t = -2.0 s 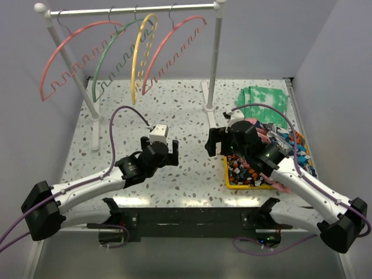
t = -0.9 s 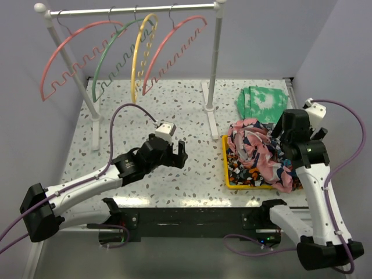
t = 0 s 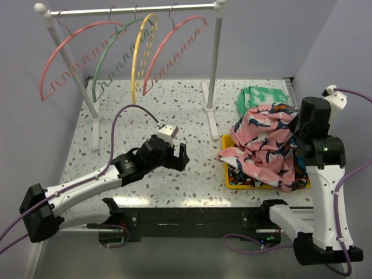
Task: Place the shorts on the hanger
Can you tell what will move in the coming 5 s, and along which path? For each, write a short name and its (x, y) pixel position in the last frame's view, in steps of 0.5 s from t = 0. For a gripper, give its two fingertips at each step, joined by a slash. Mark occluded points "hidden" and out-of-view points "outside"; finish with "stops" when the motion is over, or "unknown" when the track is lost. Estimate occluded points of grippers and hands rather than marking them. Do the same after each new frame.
blue and orange patterned shorts: (292, 138) (282, 145) (282, 145) (285, 142) (295, 130) (278, 101) (194, 127) (183, 156) (183, 156) (183, 156) (188, 139)
pink and navy patterned shorts: (262, 148) (255, 157) stops
robot's left gripper: (170, 153)/(188, 160) (170, 153)/(188, 160) (170, 153)/(188, 160) (170, 154)/(188, 161) (170, 154)/(188, 161) (166, 148)/(185, 154) (147, 138)/(168, 141) (150, 158)/(163, 158) (170, 142)/(185, 144) (192, 149)/(199, 151) (168, 137)/(168, 137)
robot's right gripper: (300, 120)/(300, 121) (269, 142)/(284, 151) (285, 129)/(307, 143) (286, 128)/(287, 128) (331, 94)/(331, 94) (298, 42)/(298, 42) (189, 129)/(193, 128) (195, 135)/(214, 130) (212, 133)/(228, 132) (219, 136)/(219, 136) (227, 95)/(227, 95)

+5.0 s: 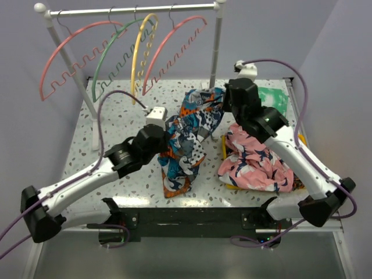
blue and orange patterned shorts: (188, 138) (196, 151) (198, 154) (198, 154) (197, 145) (192, 131) (183, 141) (182, 145) stops
robot's left gripper: (169, 138)/(169, 138) (151, 141)/(160, 142) (171, 146)/(183, 146) (185, 148)/(200, 149) (185, 153)/(185, 153) (164, 76)/(164, 76) (153, 137)/(154, 137) (142, 164)/(142, 164) (134, 164)/(134, 164) (150, 155)/(150, 155) (158, 149)/(170, 154)
robot's right gripper: (227, 96)/(227, 96) (227, 102)/(228, 102) (221, 150)/(222, 150) (230, 149)/(230, 149) (228, 138)/(228, 138) (242, 92)/(242, 92) (199, 166)/(209, 165) (182, 156)/(196, 150) (192, 167)/(193, 167) (206, 130)/(206, 130) (208, 142)/(208, 142)

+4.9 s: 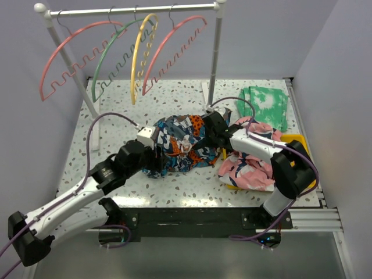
pink plastic hanger: (173, 48) (173, 48) (173, 48) (173, 48) (174, 47) (175, 46) (174, 46) (171, 46) (167, 58) (164, 89) (161, 127)
robot's left gripper: (156, 155)/(168, 159) (146, 75)/(163, 82) (154, 47)/(171, 53) (154, 48)/(169, 55) (161, 58)/(170, 62) (166, 57)/(169, 58) (166, 55)/(168, 56) (161, 46)/(163, 47) (157, 62)/(160, 63) (143, 107)/(146, 108) (135, 146)/(137, 148)
robot's right gripper: (209, 143)/(209, 143) (205, 139)/(206, 139) (204, 140)/(204, 140) (203, 141)/(203, 141) (202, 141)/(202, 141) (202, 141)/(202, 141) (201, 139)/(201, 139) (200, 139)/(200, 139) (200, 139)/(200, 139) (204, 138)/(204, 138) (216, 141)/(216, 141)

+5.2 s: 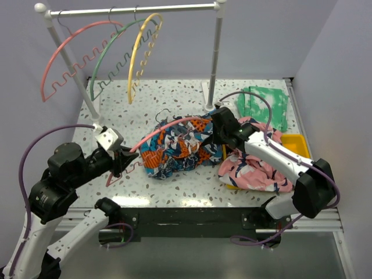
blue and orange patterned shorts: (181, 145) (181, 144) (181, 143) (177, 138) (177, 134) (178, 133) (179, 132) (177, 129) (176, 122) (180, 118) (179, 116)
pink plastic hanger: (159, 144) (160, 148) (160, 144) (154, 138) (151, 137) (149, 137) (145, 134) (149, 128) (150, 124) (150, 120) (151, 118)
robot's left gripper: (137, 151)/(139, 153) (143, 153)/(145, 155) (146, 146)/(147, 148) (146, 144)/(148, 146) (121, 136)/(124, 138) (132, 138)/(134, 140) (129, 137)/(131, 139) (135, 132)/(137, 133) (134, 130)/(137, 131) (134, 127)/(136, 129) (136, 126)/(138, 127)
robot's right gripper: (216, 138)/(217, 138) (215, 131)/(216, 131) (211, 127)/(211, 127) (192, 113)/(192, 113) (188, 111)/(188, 111) (180, 97)/(180, 97) (163, 99)/(163, 98) (164, 103)/(175, 95) (177, 133)/(186, 130) (163, 153)/(174, 151) (159, 146)/(171, 146)

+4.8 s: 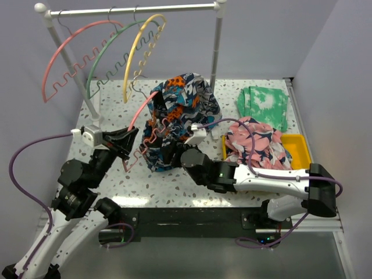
blue and orange patterned shorts: (179, 117) (180, 115) (181, 110) (184, 108) (184, 106) (182, 114) (177, 143) (166, 155) (166, 159) (175, 158) (180, 156)
pink plastic hanger: (151, 119) (151, 116) (155, 110) (163, 107) (164, 107) (167, 114) (172, 129) (165, 136) (167, 138) (174, 144) (180, 145)
robot's left gripper: (135, 127)/(138, 128) (136, 125)/(138, 126) (138, 119)/(140, 120) (150, 116)/(152, 116) (156, 116)/(158, 117) (157, 120)/(159, 120) (161, 134)/(164, 135) (153, 138)/(156, 139) (156, 140)/(158, 141) (166, 149)/(168, 149) (172, 149)/(177, 151)
robot's right gripper: (161, 148)/(172, 148) (156, 146)/(168, 146) (158, 151)/(159, 151) (154, 163)/(154, 163) (155, 166)/(155, 166) (161, 162)/(161, 162) (164, 150)/(168, 149) (179, 142)/(194, 136) (186, 139)/(187, 138) (196, 134)/(197, 134) (197, 151)/(197, 151)

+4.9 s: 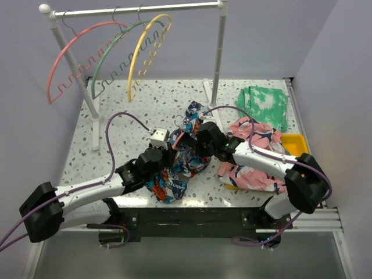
blue and orange patterned shorts: (180, 156) (180, 157) (179, 158) (181, 142) (174, 147) (173, 142) (174, 140) (176, 136) (177, 139) (177, 143) (177, 144)
pink plastic hanger: (180, 145) (182, 145) (185, 145) (179, 121) (173, 119) (169, 116) (169, 113) (170, 108) (174, 109) (175, 111) (176, 112)
robot's left gripper: (172, 149)/(176, 150) (177, 147)/(182, 148) (184, 146)/(186, 147) (172, 122)/(174, 123) (160, 126)/(161, 127) (158, 119)/(159, 120) (159, 116)/(161, 117) (159, 111)/(161, 111) (165, 110)/(166, 111) (168, 112)/(170, 113) (170, 113)/(171, 114)
robot's right gripper: (197, 151)/(197, 151) (197, 151)/(197, 151) (197, 148)/(198, 148) (197, 87)/(198, 87) (186, 95)/(196, 93) (186, 130)/(201, 123) (163, 149)/(163, 149) (163, 166)/(165, 164) (177, 118)/(187, 114) (161, 97)/(172, 97) (163, 90)/(174, 92)

